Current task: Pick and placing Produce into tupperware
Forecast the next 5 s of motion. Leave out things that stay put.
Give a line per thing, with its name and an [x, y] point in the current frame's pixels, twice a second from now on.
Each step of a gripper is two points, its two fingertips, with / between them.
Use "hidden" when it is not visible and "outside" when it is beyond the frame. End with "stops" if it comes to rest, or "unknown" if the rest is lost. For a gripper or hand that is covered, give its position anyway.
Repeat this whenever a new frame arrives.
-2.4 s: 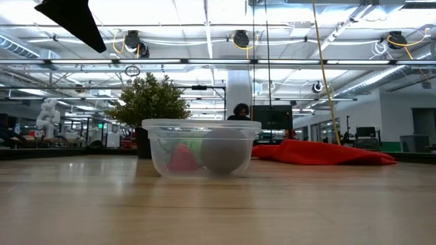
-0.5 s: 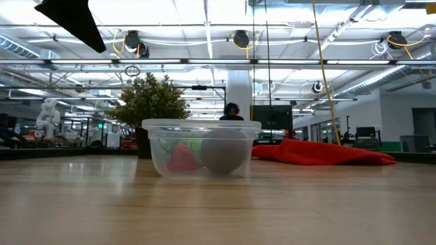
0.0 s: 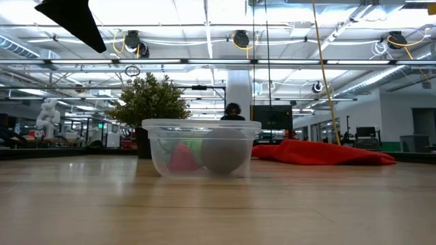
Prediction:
green star fruit: hidden hidden hidden hidden hidden hidden hidden hidden hidden [398, 130] [308, 94]
robot's left gripper: [98, 44]/[102, 52] [98, 44]/[102, 52] [99, 44]/[102, 52] [99, 45]/[103, 52] [100, 45]/[103, 52] [100, 45]/[103, 52] [100, 45]/[103, 52] [100, 45]/[103, 52] [99, 45]/[103, 52] [93, 46]/[95, 55] [78, 66]/[77, 80]
robot's right gripper: outside outside outside outside outside outside outside outside outside [427, 128]/outside [302, 84]/[329, 112]

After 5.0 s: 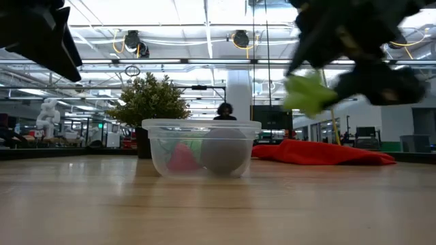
green star fruit: [308, 94] [257, 89] [205, 84] [198, 88] [203, 95] [207, 101] [206, 102] [204, 99] [201, 108] [201, 132] [198, 134]
robot's right gripper: [302, 84]/[329, 112] [218, 38]/[231, 67] [183, 52]/[198, 83] [200, 82]/[219, 108] [207, 96]/[227, 119] [199, 87]/[217, 111] [200, 89]/[218, 113] [197, 84]/[214, 109] [195, 84]/[213, 108] [201, 90]/[224, 118] [190, 75]/[213, 109]

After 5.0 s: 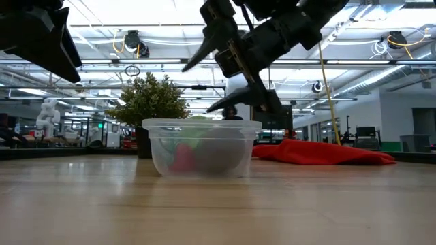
robot's left gripper: [78, 67]/[76, 82] [75, 68]/[73, 83] [54, 30]/[50, 30] outside [87, 40]/[89, 26] [91, 54]/[97, 45] [100, 75]/[106, 70] [118, 95]/[122, 90] stops
robot's right gripper: [190, 75]/[213, 109] outside/[176, 33] outside outside outside outside/[350, 8] [350, 34]/[333, 52] [352, 41]/[333, 58] [367, 33]/[340, 49] [368, 36]/[341, 58] [368, 36]/[341, 58]

